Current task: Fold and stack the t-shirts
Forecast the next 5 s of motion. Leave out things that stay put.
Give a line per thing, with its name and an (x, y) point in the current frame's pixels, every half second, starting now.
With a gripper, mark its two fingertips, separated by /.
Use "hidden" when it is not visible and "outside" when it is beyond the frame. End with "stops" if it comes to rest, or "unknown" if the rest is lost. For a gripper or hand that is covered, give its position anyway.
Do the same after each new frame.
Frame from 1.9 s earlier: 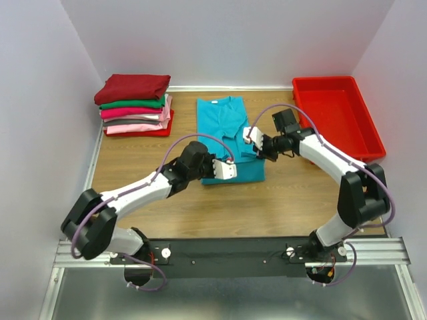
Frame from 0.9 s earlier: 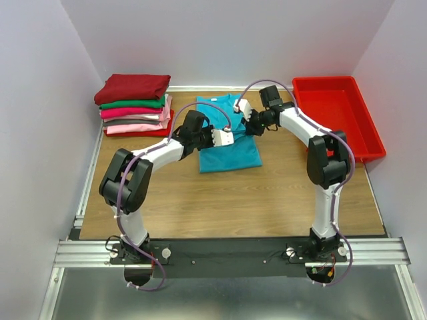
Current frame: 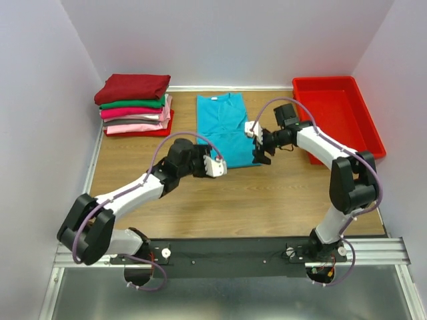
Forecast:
turquoise t-shirt: (225, 132) (225, 132) (225, 131) (225, 131) (234, 149) (247, 171) (245, 161) (246, 145) (250, 131) (252, 152) (253, 179)
robot's left gripper: (207, 146)/(210, 164) (208, 159)/(208, 175) (209, 159)/(210, 170) (210, 164)/(210, 164) (222, 176)/(222, 176) (227, 207)/(227, 207) (226, 183)/(226, 183) (229, 148)/(229, 148) (229, 130)/(229, 130) (233, 174)/(233, 174) (240, 210)/(240, 210)
robot's right gripper: (253, 162)/(253, 144) (254, 167)/(254, 151) (251, 169)/(251, 154) (249, 167)/(249, 156) (257, 175)/(257, 175) (270, 202)/(270, 202) (263, 176)/(263, 176) (267, 147)/(267, 147) (268, 137)/(268, 137) (274, 172)/(274, 172) (283, 193)/(283, 193)

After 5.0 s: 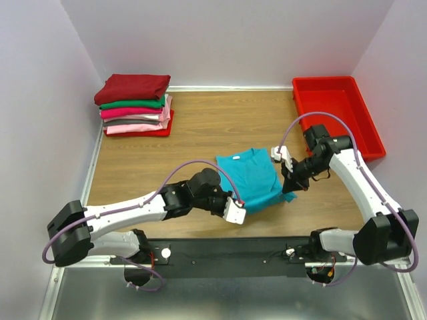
turquoise t-shirt: (254, 181) (248, 164) (244, 158) (242, 154) (237, 150) (231, 147) (230, 146) (230, 146) (233, 148) (240, 146) (241, 146)
robot's left gripper: (240, 206)/(240, 206) (224, 152)/(224, 152) (221, 148)/(221, 148) (218, 148)/(218, 148) (213, 148)/(213, 148) (188, 123)/(205, 134) (166, 120)/(188, 120) (194, 158)/(209, 156) (199, 160)/(213, 153) (197, 145)/(211, 138) (209, 136)/(219, 132)
robot's right gripper: (283, 191)/(283, 191) (263, 140)/(263, 140) (257, 136)/(257, 136) (252, 131)/(252, 131) (240, 126)/(240, 126) (232, 116)/(247, 111) (243, 133)/(258, 130) (245, 134)/(253, 133) (249, 140)/(249, 140) (260, 138)/(260, 138) (260, 139)/(260, 139)

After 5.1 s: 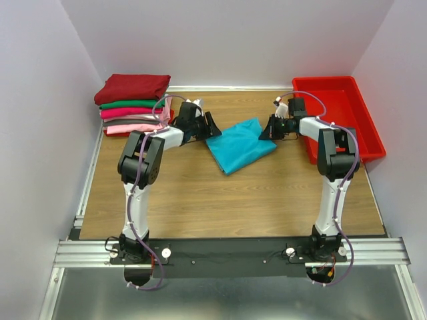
turquoise t-shirt: (241, 146) (241, 147) (234, 147) (210, 137) (188, 124) (175, 110) (154, 91) (142, 81) (138, 78) (136, 76) (136, 74)
robot's left gripper: (212, 136)/(221, 133) (216, 140)/(224, 138) (215, 142)/(215, 142) (193, 120)/(193, 120) (178, 103)/(178, 103) (169, 89)/(169, 89) (149, 67)/(149, 67) (136, 53)/(136, 53) (131, 54)/(131, 54) (129, 52)/(129, 52) (127, 50)/(127, 50)
robot's right gripper: (260, 139)/(260, 139) (259, 139)/(259, 139) (256, 140)/(262, 141) (264, 130)/(277, 126) (265, 137)/(277, 132) (263, 138)/(274, 133) (263, 137)/(274, 133) (263, 138)/(274, 133) (264, 138)/(274, 133) stops

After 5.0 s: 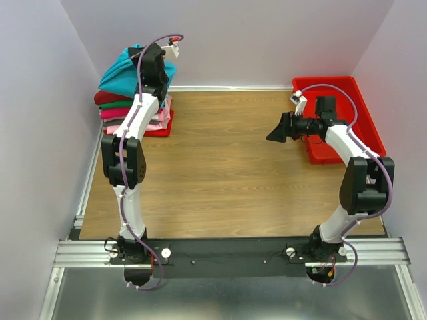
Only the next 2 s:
turquoise t-shirt: (136, 74) (138, 78) (141, 83) stops
robot's left gripper: (127, 50)/(127, 50) (126, 53)/(126, 53) (111, 50)/(129, 62) (61, 8)/(94, 5) (103, 88)/(128, 85)

